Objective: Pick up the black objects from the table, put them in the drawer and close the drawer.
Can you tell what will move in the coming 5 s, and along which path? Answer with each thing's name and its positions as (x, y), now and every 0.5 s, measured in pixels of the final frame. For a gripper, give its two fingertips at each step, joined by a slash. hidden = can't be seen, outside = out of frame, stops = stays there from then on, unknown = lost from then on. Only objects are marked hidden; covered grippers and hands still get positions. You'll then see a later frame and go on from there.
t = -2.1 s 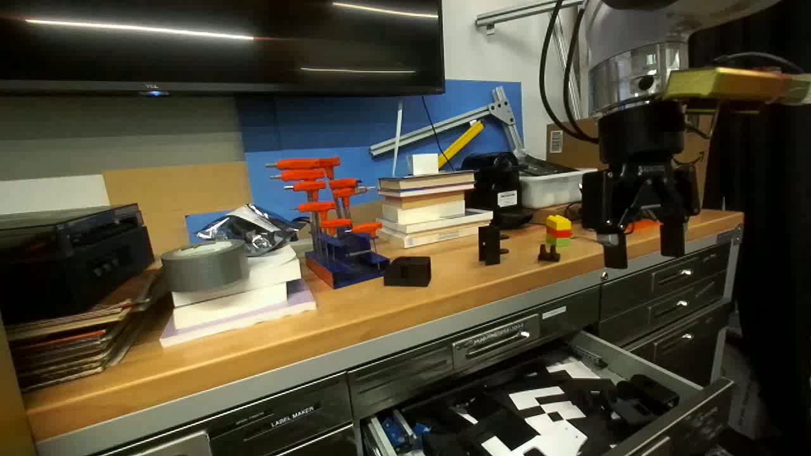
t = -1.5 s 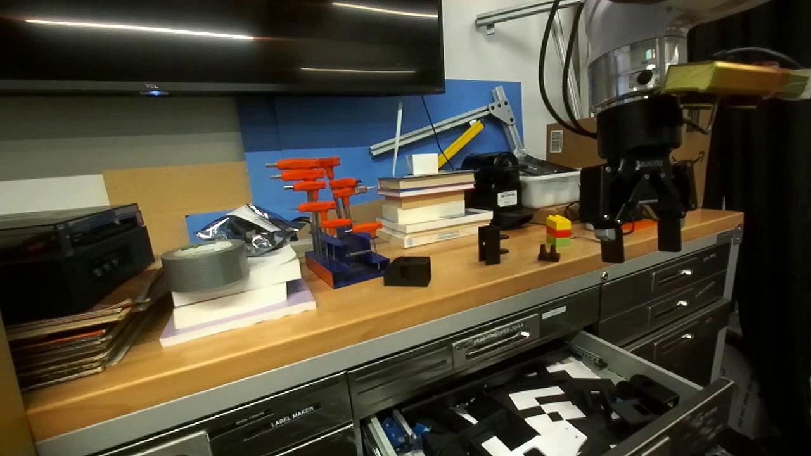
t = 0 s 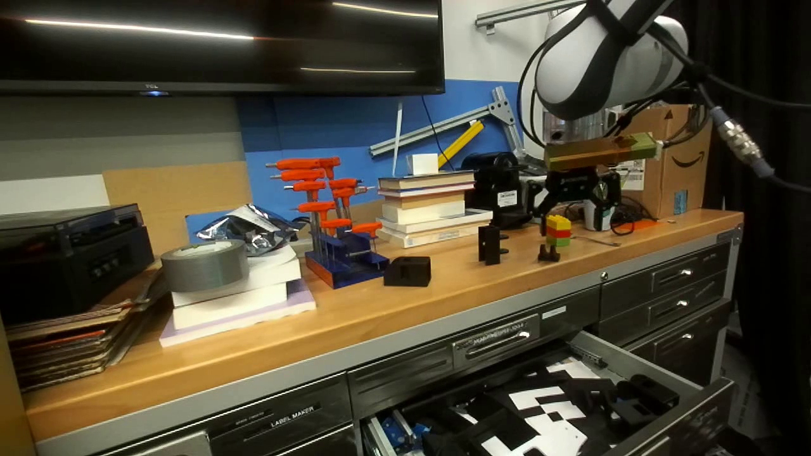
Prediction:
small black pronged part: (549, 253) (549, 253) (549, 253) (549, 253) (551, 253) (558, 254) (550, 263) (543, 311) (554, 375) (557, 417) (551, 435)
gripper: (596, 229)/(547, 235) (579, 238)/(530, 242) (584, 249)/(536, 250) (582, 255)/(535, 252) (577, 262)/(541, 259) (570, 259)/(549, 257) (564, 265)/(541, 266) (549, 315)/(523, 317) (566, 380)/(538, 380) (571, 435)/(542, 431) (565, 442)/(534, 437)

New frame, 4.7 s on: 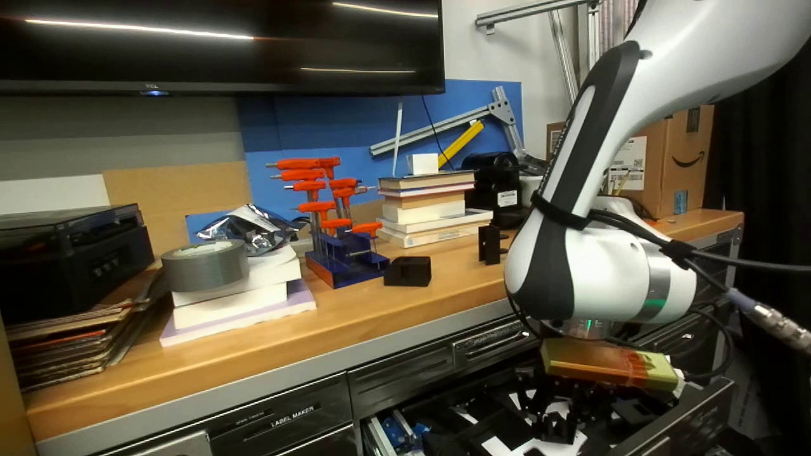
small black pronged part: (554, 431) (548, 438) (542, 446) stops
gripper: (565, 440)/(536, 436) (575, 445)/(529, 437) (600, 403)/(544, 401) (593, 300)/(543, 306) (565, 244)/(523, 251) (531, 227)/(494, 230) (522, 223)/(487, 225) (519, 230)/(484, 233) (522, 230)/(487, 235) (527, 232)/(493, 237) (518, 239)/(504, 241)

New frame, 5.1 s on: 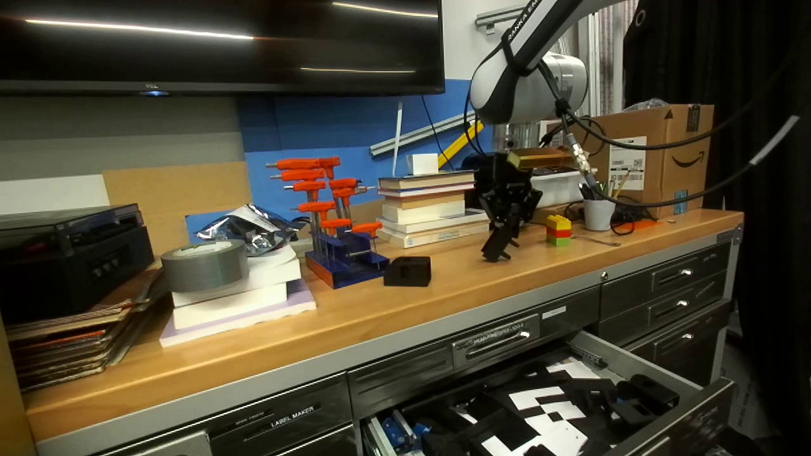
tall black bracket: (499, 243) (500, 242) (504, 246) (523, 265) (530, 326) (535, 391) (532, 420) stops
gripper: (515, 238)/(505, 240) (512, 233)/(505, 235) (518, 238)/(510, 238) (537, 253)/(527, 254) (548, 303)/(537, 302) (553, 359)/(541, 358) (557, 373)/(545, 372) (551, 350)/(540, 349) (556, 266)/(527, 269) (524, 220)/(491, 227) (480, 230)/(462, 239)

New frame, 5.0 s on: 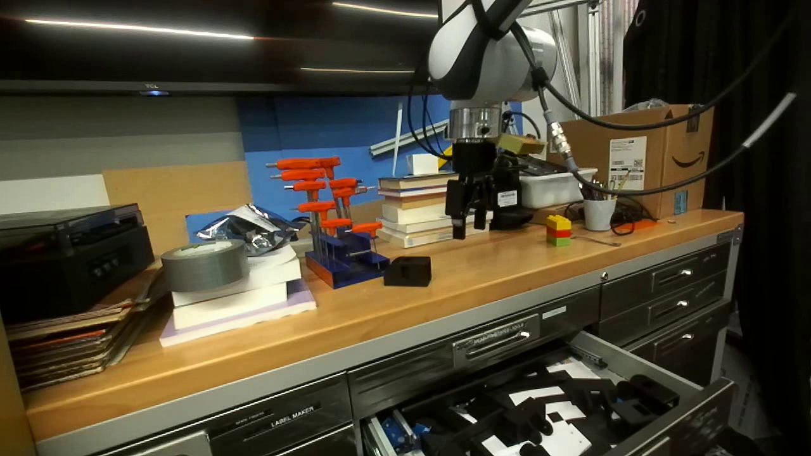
black box-shaped part: (408, 271) (408, 271) (408, 271) (408, 271) (408, 271) (407, 272) (409, 270) (430, 270) (475, 284) (519, 297) (552, 329)
gripper: (480, 230)/(462, 239) (439, 237)/(433, 248) (416, 245)/(414, 256) (415, 251)/(407, 256) (419, 263)/(406, 270) (418, 272)/(405, 281) (417, 279)/(408, 285) (440, 262)/(428, 269) (483, 250)/(466, 257) (531, 285)/(508, 295) (579, 340)/(551, 350)

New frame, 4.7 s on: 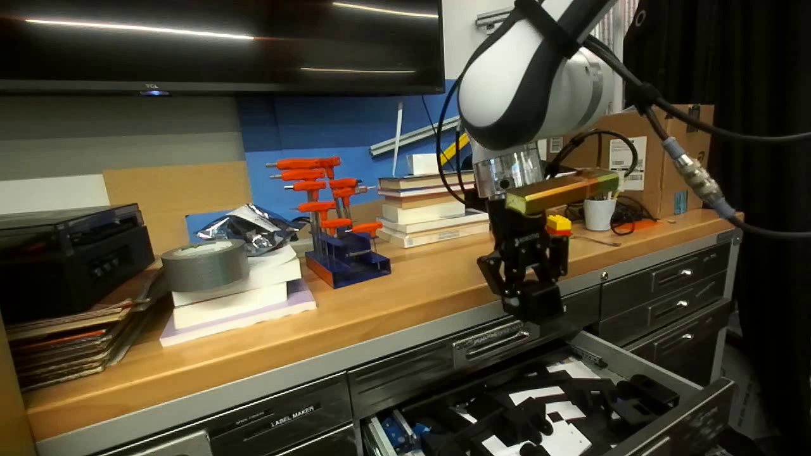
black box-shaped part: (533, 301) (562, 342) (590, 383) (582, 397) (565, 399) (561, 404) (561, 404) (561, 404) (561, 404) (559, 403) (553, 400)
gripper: (549, 307)/(524, 318) (590, 352)/(561, 360) (606, 380)/(577, 384) (589, 395)/(563, 399) (569, 394)/(547, 400) (570, 392)/(536, 401) (589, 387)/(545, 397) (614, 372)/(558, 380) (675, 424)/(600, 424) (679, 455)/(602, 438) (651, 455)/(584, 427)

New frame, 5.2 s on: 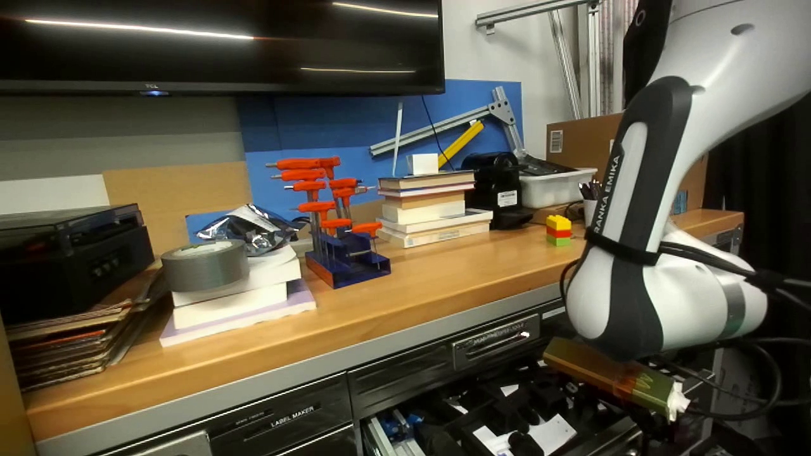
small black pronged part: (525, 443) (510, 431) (480, 404) (480, 404) (480, 404) (480, 404) (480, 404) (480, 404) (473, 396) hidden hidden
tall black bracket: (520, 410) (505, 400) (476, 383) (476, 383) (476, 383) (476, 383) (476, 383) (476, 383) hidden hidden hidden
black box-shaped part: (547, 396) (532, 386) (502, 369) (502, 369) (502, 369) (502, 369) (502, 369) (502, 369) hidden hidden hidden
metal drawer: (536, 410) (522, 409) (497, 407) (497, 407) (497, 407) (497, 407) (497, 407) (496, 406) (489, 404) (479, 401) (471, 399)
gripper: (642, 454)/(579, 422) (621, 430)/(562, 403) (584, 392)/(534, 372) (608, 394)/(553, 383) (618, 360)/(561, 359) (663, 388)/(594, 393) (688, 424)/(614, 422) (689, 451)/(618, 442) (659, 441)/(597, 433) (612, 417)/(561, 409) (612, 417)/(560, 410)

